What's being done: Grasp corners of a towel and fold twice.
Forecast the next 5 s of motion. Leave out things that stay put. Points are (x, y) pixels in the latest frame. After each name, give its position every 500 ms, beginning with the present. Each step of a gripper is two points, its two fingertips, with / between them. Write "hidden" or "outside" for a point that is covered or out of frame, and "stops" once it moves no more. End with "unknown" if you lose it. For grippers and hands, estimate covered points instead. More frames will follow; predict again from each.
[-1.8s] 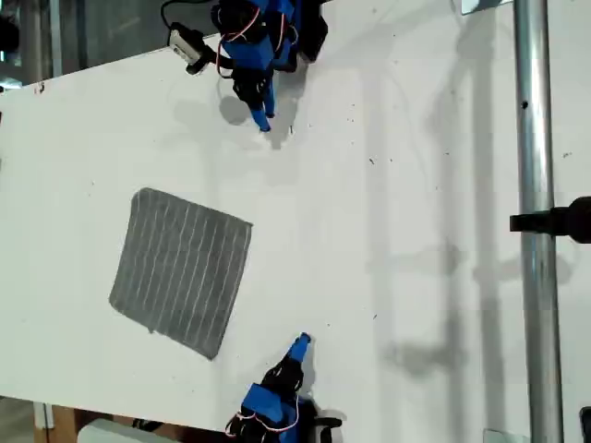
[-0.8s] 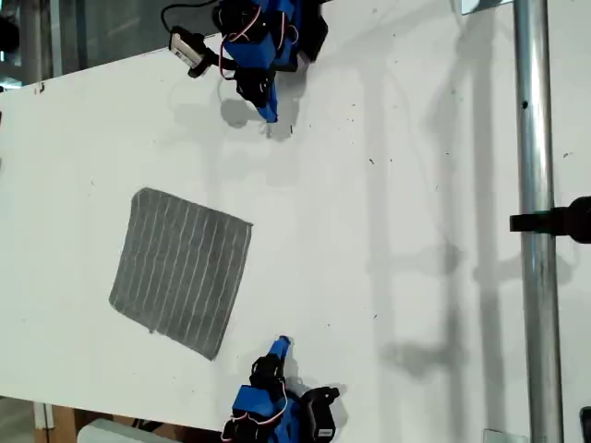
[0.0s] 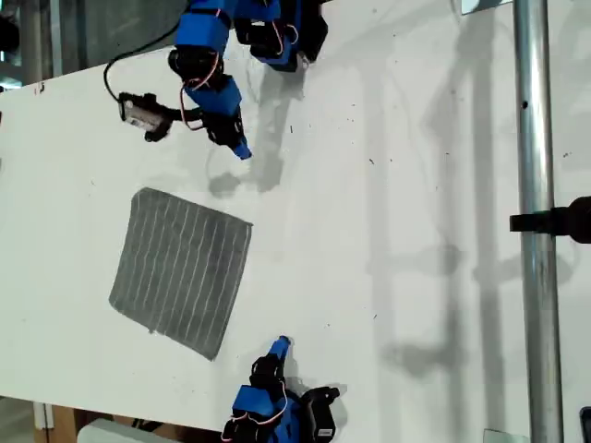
grey striped towel: (181, 271) (181, 271) (181, 271) (181, 271) (183, 268) (187, 262) (194, 255) (215, 237) stops
robot's right gripper: (243, 155)/(243, 155) (212, 216)/(204, 198) (227, 222)/(214, 202) (228, 226)/(218, 211) (236, 212)/(229, 203) (243, 201)/(235, 191) (254, 188)/(243, 176) (259, 176)/(244, 164) (207, 190)/(197, 171) (197, 198)/(190, 178) (249, 184)/(237, 165)

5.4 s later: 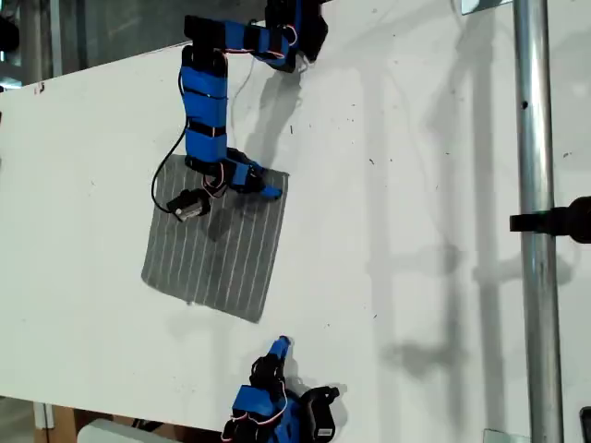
grey striped towel: (216, 236) (214, 237) (212, 237) (212, 237) (212, 237) (212, 237) (212, 237) (214, 237) (231, 239) (249, 241) (220, 235)
robot's left gripper: (285, 340)/(285, 339) (284, 340)/(284, 339) (252, 344)/(252, 343) (212, 329)/(213, 328) (209, 317)/(221, 300) (237, 312)/(249, 295) (243, 310)/(253, 294) (245, 310)/(246, 309) (258, 308)/(259, 307) (270, 313)/(271, 313) (204, 298)/(205, 297)
robot's right gripper: (262, 176)/(250, 157) (261, 184)/(260, 183) (261, 184)/(260, 184) (261, 184)/(260, 184) (260, 184)/(260, 184) (261, 184)/(261, 184) (261, 184)/(261, 184) (261, 184)/(261, 184) (280, 180)/(279, 180) (287, 183)/(287, 183) (216, 176)/(216, 176)

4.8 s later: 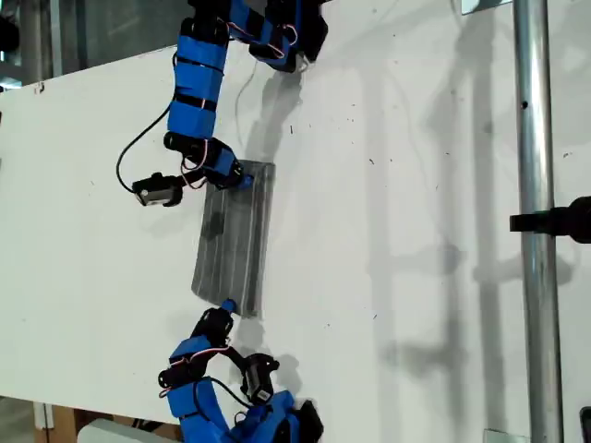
grey striped towel: (234, 235) (202, 234) (215, 233) (219, 232) (217, 234) (219, 233) (219, 233) (222, 223) (225, 213) (247, 177) (241, 194)
robot's left gripper: (230, 305)/(231, 304) (168, 295)/(169, 294) (203, 292)/(203, 292) (219, 295)/(220, 294) (212, 312)/(215, 298) (221, 329)/(223, 320) (267, 326)/(267, 325) (271, 327)/(271, 327) (273, 329)/(273, 328) (273, 328)/(273, 327) (277, 332)/(277, 331)
robot's right gripper: (245, 179)/(245, 179) (180, 172)/(180, 171) (221, 169)/(221, 169) (233, 170)/(233, 169) (225, 160)/(219, 137) (220, 122)/(223, 90) (232, 132)/(244, 103) (227, 171)/(238, 149) (226, 163)/(226, 162) (233, 125)/(234, 124) (230, 208)/(231, 203)

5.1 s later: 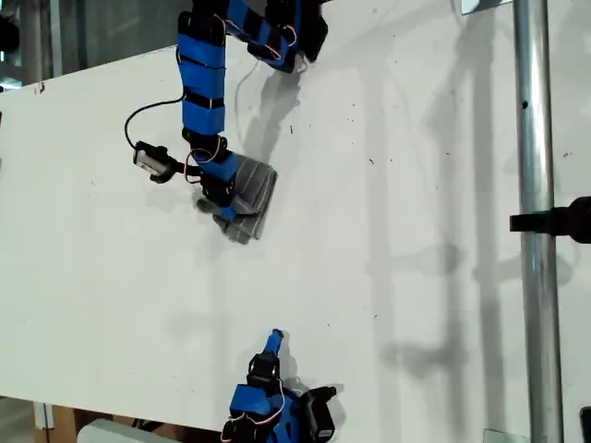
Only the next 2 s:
grey striped towel: (240, 197) (235, 206) (233, 215) (237, 219) (237, 219)
robot's left gripper: (278, 332)/(278, 332) (281, 332)/(282, 326) (282, 332)/(284, 326) (283, 333)/(284, 326) (297, 340)/(299, 336)
robot's right gripper: (227, 213)/(229, 205) (169, 196)/(174, 190) (212, 219)/(213, 213) (199, 225)/(196, 195) (240, 142)/(251, 111)

